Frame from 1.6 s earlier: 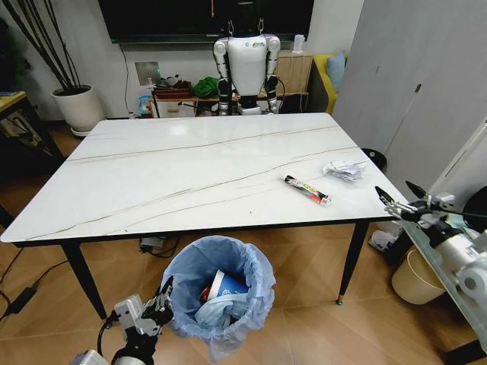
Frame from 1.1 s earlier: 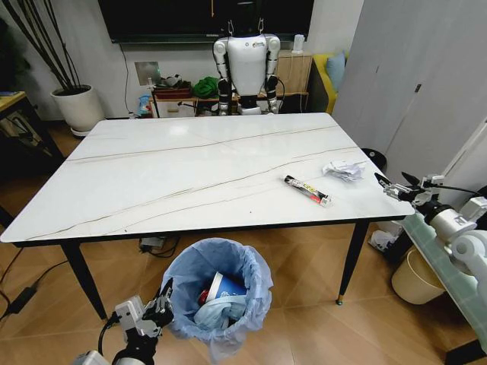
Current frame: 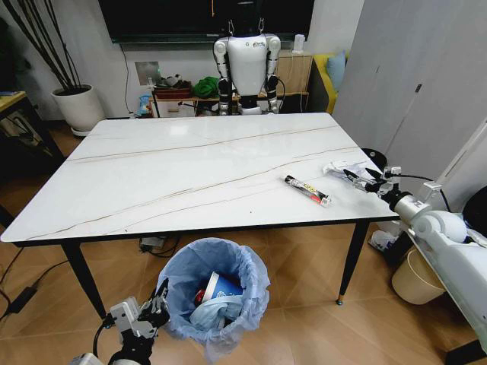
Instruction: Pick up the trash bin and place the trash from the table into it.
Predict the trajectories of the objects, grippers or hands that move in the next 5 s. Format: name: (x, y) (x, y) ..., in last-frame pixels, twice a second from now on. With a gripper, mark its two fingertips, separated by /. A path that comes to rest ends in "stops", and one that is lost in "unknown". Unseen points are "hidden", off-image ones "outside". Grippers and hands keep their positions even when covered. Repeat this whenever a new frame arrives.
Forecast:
trash bin with blue liner: (214, 293) (214, 292) (214, 291) (214, 291) (217, 290) (222, 290) (225, 290) stops
crumpled white paper: (344, 170) (344, 169) (345, 169) (344, 170) (347, 162) (312, 165) (261, 209) (242, 248) (236, 270) (230, 293) (227, 303)
robot's left gripper: (164, 282)/(164, 282) (165, 281)/(165, 281) (165, 281)/(165, 281) (165, 280)/(165, 280) (168, 280)/(168, 280) (173, 278)/(173, 278) (176, 278)/(177, 278) (180, 279)/(180, 279) stops
robot's right gripper: (363, 169)/(346, 171) (361, 172)/(347, 174) (354, 177)/(350, 177) (352, 177)/(352, 177) (356, 155)/(355, 155) (316, 149)/(316, 150) (257, 223)/(257, 223) (248, 250)/(248, 251) (238, 262)/(238, 262) (235, 255)/(233, 273) (279, 179)/(263, 199)

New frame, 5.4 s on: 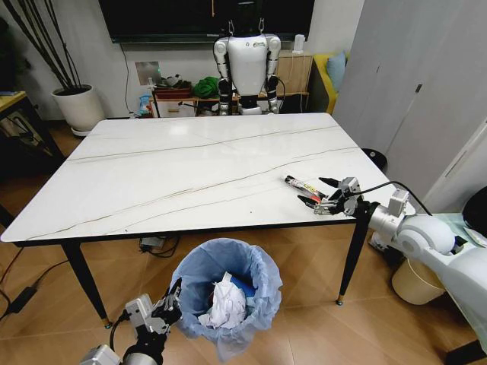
trash bin with blue liner: (227, 292) (224, 292) (222, 292) (223, 292) (226, 292) (230, 292) (239, 294) (237, 295) (230, 297) (214, 299) (201, 305)
crumpled white paper: (225, 305) (223, 305) (222, 304) (223, 305) (225, 304) (230, 305) (238, 306) (235, 308) (223, 312) (207, 313) (192, 317)
black printed tube package: (307, 190) (307, 190) (300, 191) (298, 190) (267, 223) (243, 252) (245, 268) (250, 282) (227, 307) (211, 308) (196, 313)
robot's left gripper: (178, 281)/(178, 281) (175, 282)/(176, 282) (174, 282)/(174, 282) (175, 282)/(175, 282) (179, 283)/(179, 283) (182, 282)/(182, 282) (191, 284)/(191, 284) (190, 283)/(190, 283) (181, 285)/(181, 285) (168, 287)/(168, 287) (158, 289)/(158, 289)
robot's right gripper: (317, 179)/(300, 195) (320, 186)/(305, 200) (311, 196)/(306, 202) (310, 199)/(309, 199) (292, 210)/(292, 210) (272, 258)/(272, 258) (277, 264)/(277, 264) (276, 254)/(279, 275) (282, 182)/(276, 223) (386, 123)/(360, 137) (438, 186)/(409, 194)

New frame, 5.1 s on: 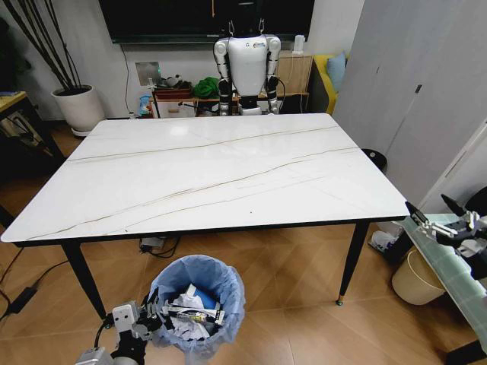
trash bin with blue liner: (197, 306) (188, 304) (186, 306) (187, 306) (189, 309) (191, 308) (195, 307) stops
robot's left gripper: (154, 290)/(154, 290) (146, 291)/(146, 291) (145, 293)/(145, 293) (146, 293)/(146, 293) (148, 296)/(148, 296) (150, 295)/(150, 295) (155, 294)/(155, 294) stops
robot's right gripper: (439, 199)/(410, 206) (444, 243)/(413, 246) (442, 259)/(411, 260) (440, 264)/(409, 264) stops

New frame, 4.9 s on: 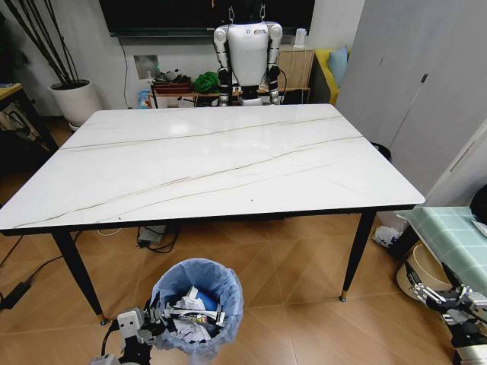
trash bin with blue liner: (197, 308) (198, 308) (198, 308) (198, 309) (199, 309) (199, 310) (200, 310) (204, 309) (208, 308) (211, 306) (212, 306)
crumpled white paper: (189, 319) (190, 320) (190, 320) (190, 320) (191, 321) (193, 322) (193, 322) (198, 320) (203, 317) (206, 316) (207, 316)
black printed tube package: (193, 316) (194, 317) (194, 317) (194, 317) (195, 318) (196, 319) (196, 319) (201, 317) (205, 314) (208, 313) (209, 312)
robot's left gripper: (156, 294)/(156, 294) (157, 295)/(157, 295) (156, 295)/(156, 295) (157, 296)/(157, 296) (158, 297)/(158, 297) (158, 298)/(158, 298) (160, 299)/(160, 299) (164, 297)/(164, 297) (168, 295)/(168, 295) (172, 294)/(172, 294) (173, 294)/(173, 294)

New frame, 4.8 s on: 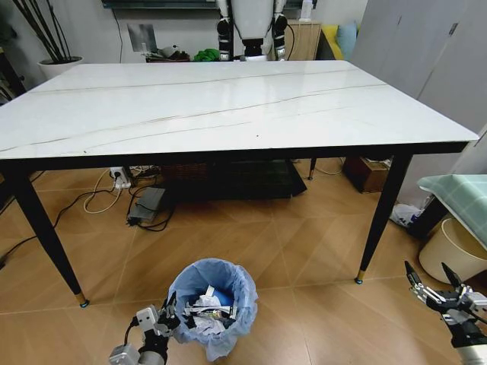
trash bin with blue liner: (212, 306) (212, 306) (211, 304) (212, 304) (211, 303) (212, 302) (214, 300) (217, 298) (216, 298) (216, 297) (220, 293)
crumpled white paper: (207, 316) (207, 316) (206, 314) (207, 313) (206, 313) (207, 312) (210, 309) (213, 307) (214, 306) (215, 305) (219, 300)
black printed tube package: (209, 312) (209, 312) (209, 310) (210, 309) (208, 309) (209, 308) (212, 306) (215, 304) (215, 303) (216, 302) (221, 297)
robot's left gripper: (173, 294)/(173, 294) (173, 294)/(173, 294) (172, 293)/(172, 293) (174, 292)/(174, 292) (172, 291)/(172, 291) (173, 290)/(173, 290) (175, 290)/(175, 290) (178, 290)/(178, 290) (178, 292)/(178, 292) (178, 294)/(178, 294) (170, 295)/(183, 288)

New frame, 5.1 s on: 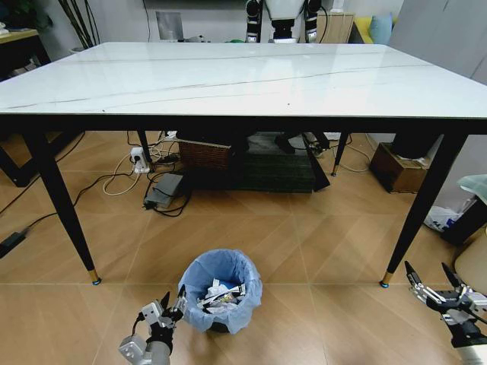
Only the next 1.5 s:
robot's left gripper: (169, 294)/(183, 287) (158, 287)/(184, 276) (130, 287)/(162, 278) (123, 286)/(157, 277)

